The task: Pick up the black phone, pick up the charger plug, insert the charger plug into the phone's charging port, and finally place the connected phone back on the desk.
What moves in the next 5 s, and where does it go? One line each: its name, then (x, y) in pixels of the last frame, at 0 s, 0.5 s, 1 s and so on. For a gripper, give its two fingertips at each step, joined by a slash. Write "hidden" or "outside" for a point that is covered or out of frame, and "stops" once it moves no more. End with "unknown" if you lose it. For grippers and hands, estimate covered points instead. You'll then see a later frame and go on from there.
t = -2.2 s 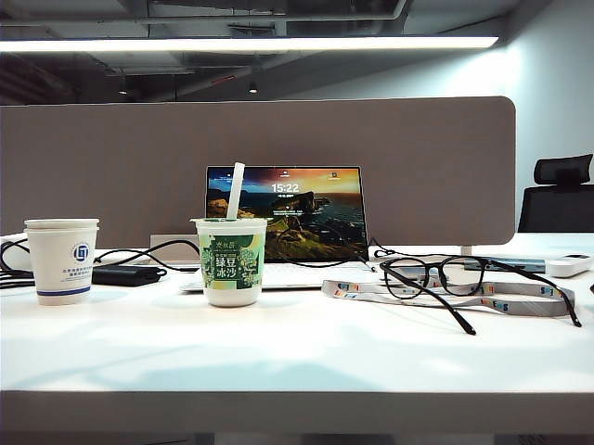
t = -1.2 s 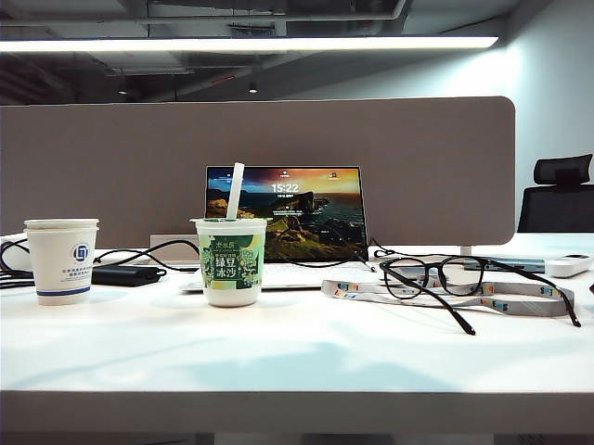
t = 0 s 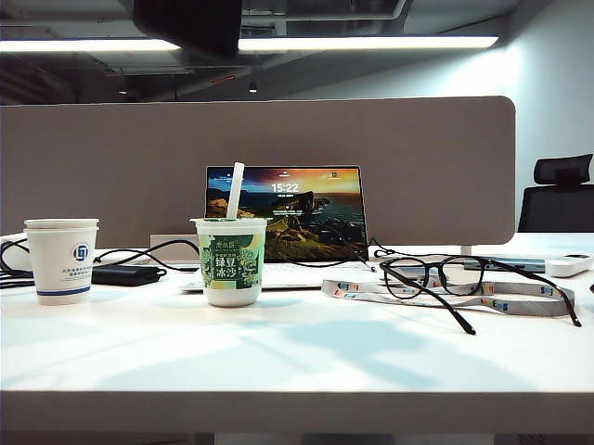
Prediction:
black phone: (189, 7) (184, 12) (180, 16) (180, 17) (179, 17) (178, 17) (177, 19) (176, 21) (176, 21) (175, 21) (184, 12)
charger plug on black cable: (366, 262) (366, 262) (366, 262) (366, 262) (366, 262) (366, 262) (366, 262) (367, 254) (372, 218) (371, 55) hidden
robot's right gripper: outside (396, 62)/(398, 62) (372, 134)/(374, 135) (356, 175)/(358, 175) (357, 218)/(365, 217) (357, 245)/(377, 240) (350, 257)/(370, 252) (350, 264)/(369, 260) (359, 219)/(362, 219) (359, 47)/(361, 50) outside

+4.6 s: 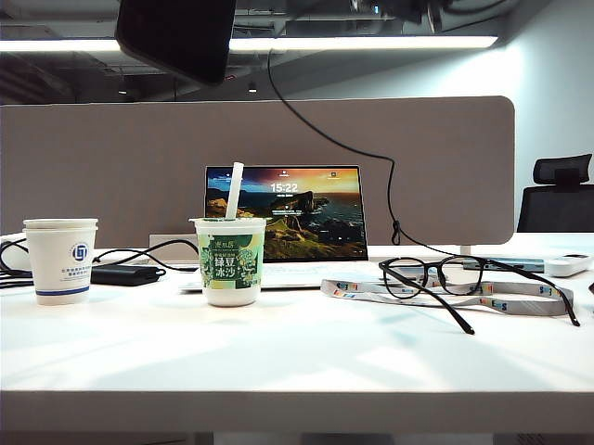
black phone: (175, 21) (188, 9) (189, 4) (186, 3) (186, 3) stops
charger plug on black cable: (368, 7) hidden (367, 34) (363, 102) (332, 218) (324, 279) (347, 295) (381, 295) stops
green drink cup with straw: (231, 260) (231, 260) (230, 260) (227, 259) (211, 259) (201, 259) stops
black-framed glasses: (461, 285) (461, 285) (461, 285) (471, 286) (476, 286) stops
robot's right gripper: (355, 3)/(356, 6) outside outside (348, 124)/(351, 127) (308, 216)/(312, 218) (285, 284)/(317, 292) (275, 233)/(324, 249) (351, 204)/(384, 209) (355, 255)/(385, 256) (360, 281)/(387, 280) (352, 245)/(370, 246)

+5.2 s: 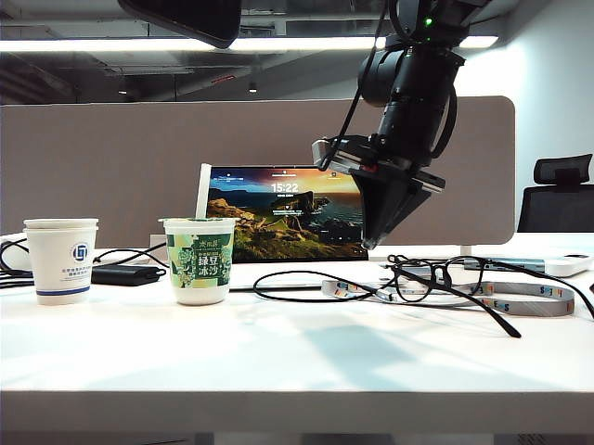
charger plug on black cable: (381, 295) (381, 295) (381, 295) (381, 295) (381, 295) (381, 295) (381, 295) (382, 296) (383, 297) (377, 259) (359, 174)
black-framed glasses: (476, 286) (476, 286) (490, 284) (500, 283) stops
robot's right gripper: (366, 248)/(368, 249) (371, 268)/(373, 269) (404, 282)/(405, 282) (393, 278)/(396, 278) (363, 271)/(380, 271) (364, 292)/(386, 291) (368, 292)/(387, 289) (367, 296)/(390, 292) (375, 301)/(382, 299) (368, 286)/(371, 285) (352, 182)/(355, 182)

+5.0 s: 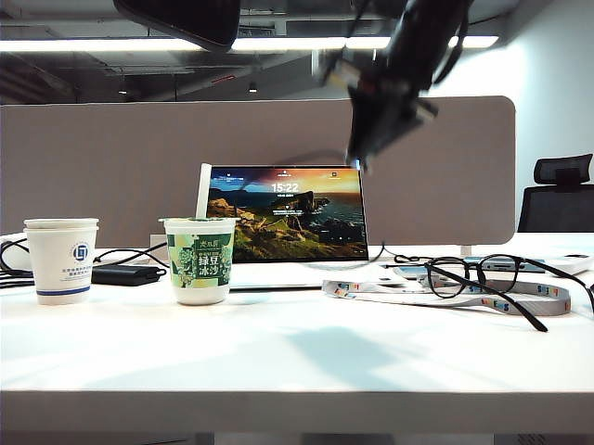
robot's right gripper: (350, 168)/(353, 169) outside outside outside outside outside outside outside stops

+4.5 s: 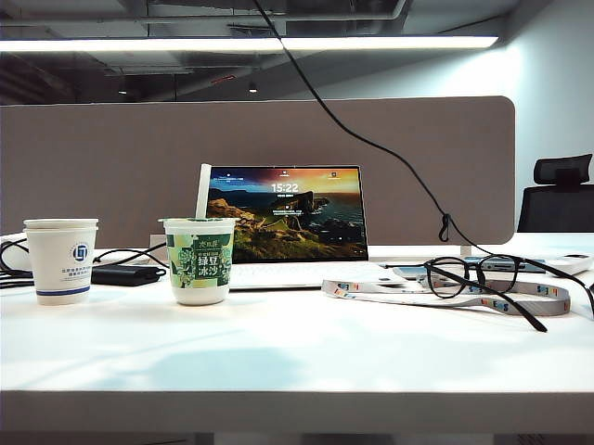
black phone: hidden hidden hidden hidden hidden hidden hidden hidden (253, 34) (299, 217) (313, 274)
charger plug on black cable: hidden hidden hidden hidden hidden hidden hidden hidden hidden (325, 134) (348, 211)
robot's left gripper: outside outside outside outside outside outside outside outside outside (335, 204)/(339, 201) (333, 281)/(355, 266)

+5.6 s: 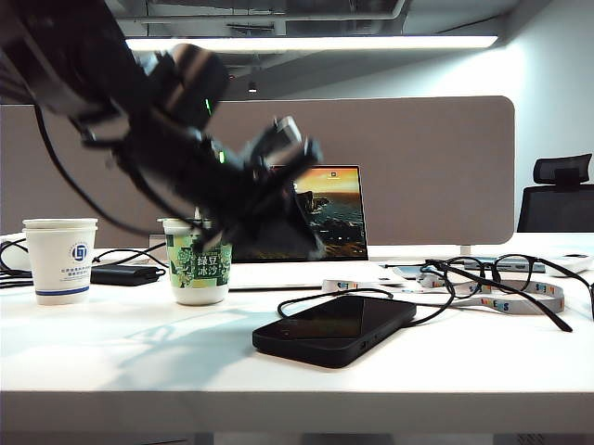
robot's left gripper: (330, 249)/(334, 247) (267, 118)/(269, 117) (171, 25)/(173, 24) (119, 14)/(121, 13) outside (60, 62)/(62, 61) (76, 62)/(77, 61) (33, 43)/(34, 42) outside outside outside
robot's right gripper: outside outside outside outside outside (586, 17)/(589, 17) stops

